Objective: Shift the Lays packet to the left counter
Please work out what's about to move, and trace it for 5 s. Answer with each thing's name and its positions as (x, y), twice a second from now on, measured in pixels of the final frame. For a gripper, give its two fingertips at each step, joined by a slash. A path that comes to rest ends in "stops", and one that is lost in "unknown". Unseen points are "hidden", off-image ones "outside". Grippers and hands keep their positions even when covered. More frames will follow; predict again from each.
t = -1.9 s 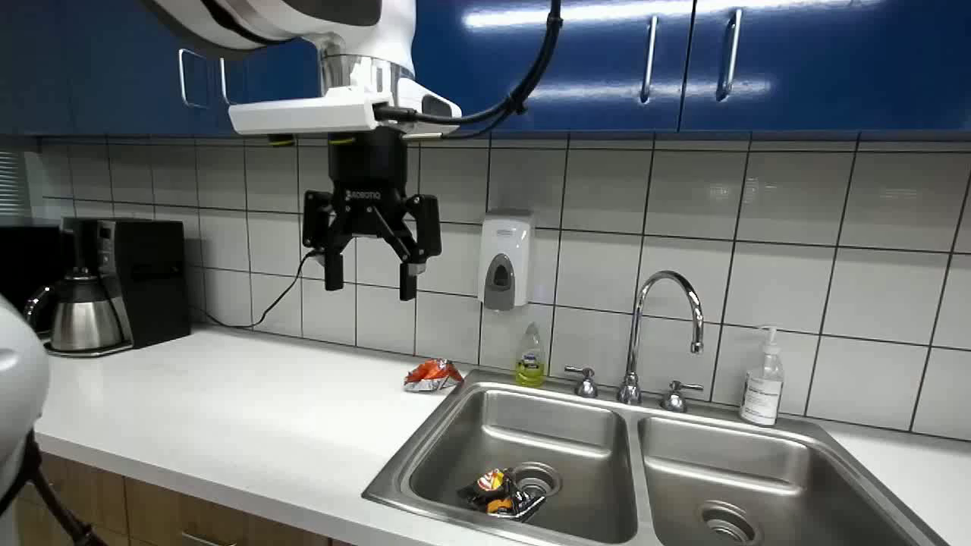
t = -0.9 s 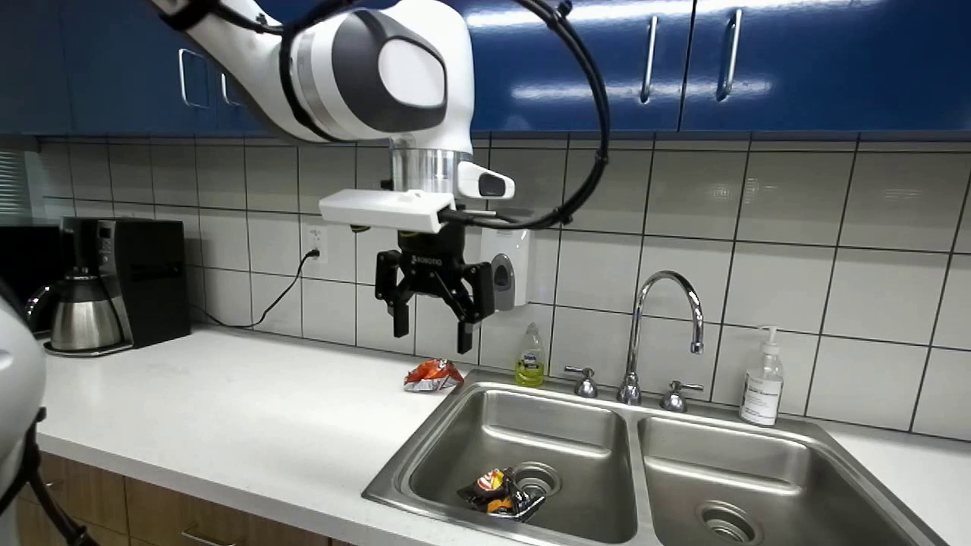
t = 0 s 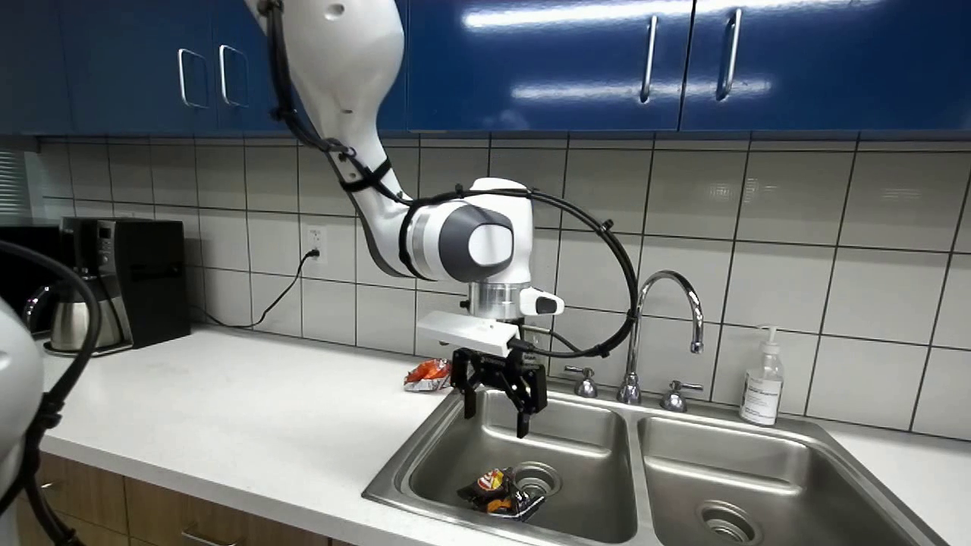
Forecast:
gripper: (522, 434)/(471, 419) (536, 458)/(488, 445) (543, 467)/(497, 456) (539, 467)/(492, 457) (530, 471)/(480, 467) (532, 476)/(481, 475) (530, 485)/(481, 486) (527, 485)/(481, 489) (519, 485)/(474, 490) (522, 486)/(477, 492) (532, 477)/(490, 483)

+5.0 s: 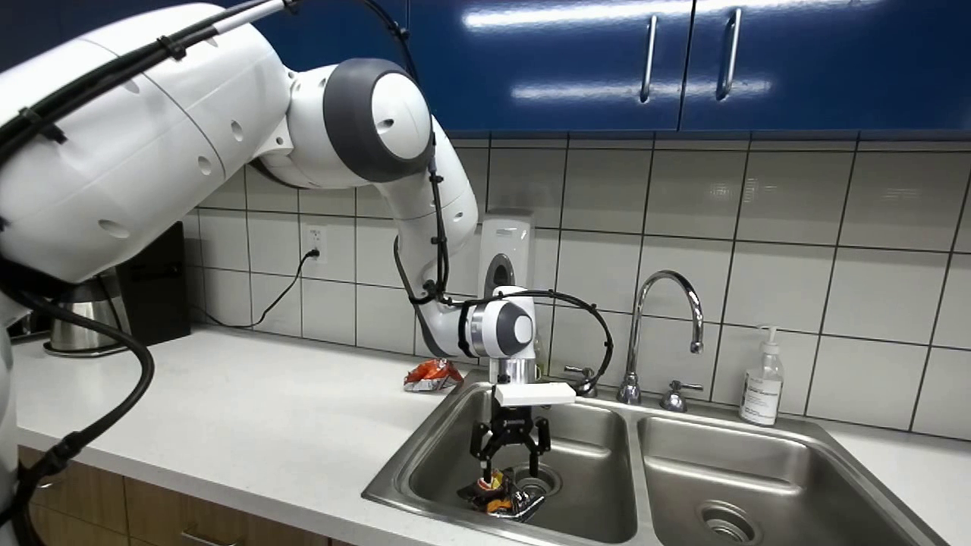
black Lays chip packet: (501, 494) (501, 494) (501, 494) (500, 496) (494, 497) (497, 496) (506, 475) (504, 440) (464, 416) (406, 412) (365, 420)
gripper: (532, 477)/(490, 483) (529, 474)/(490, 482) (519, 485)/(481, 493) (511, 494)/(487, 499) (500, 499)/(499, 499) (503, 498)/(503, 498) (512, 475)/(512, 475) (510, 435)/(510, 435) (476, 406)/(475, 406) (408, 401)/(408, 401) (366, 412)/(365, 412)

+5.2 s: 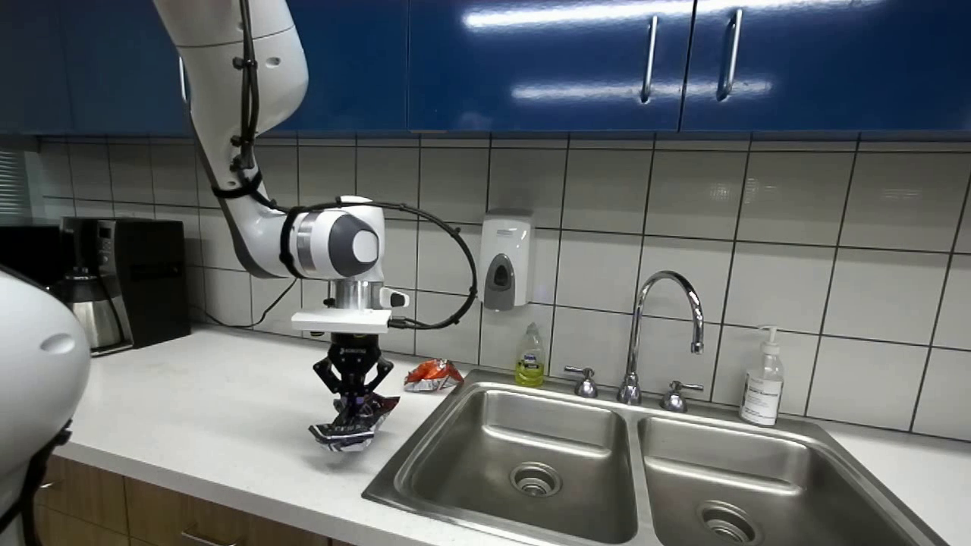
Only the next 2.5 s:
black Lays chip packet: (352, 425) (342, 438) stops
gripper: (354, 418)/(353, 418) (340, 433)/(340, 433) (355, 431)/(330, 431) (370, 414)/(320, 414) (379, 405)/(329, 401) (369, 388)/(316, 381)

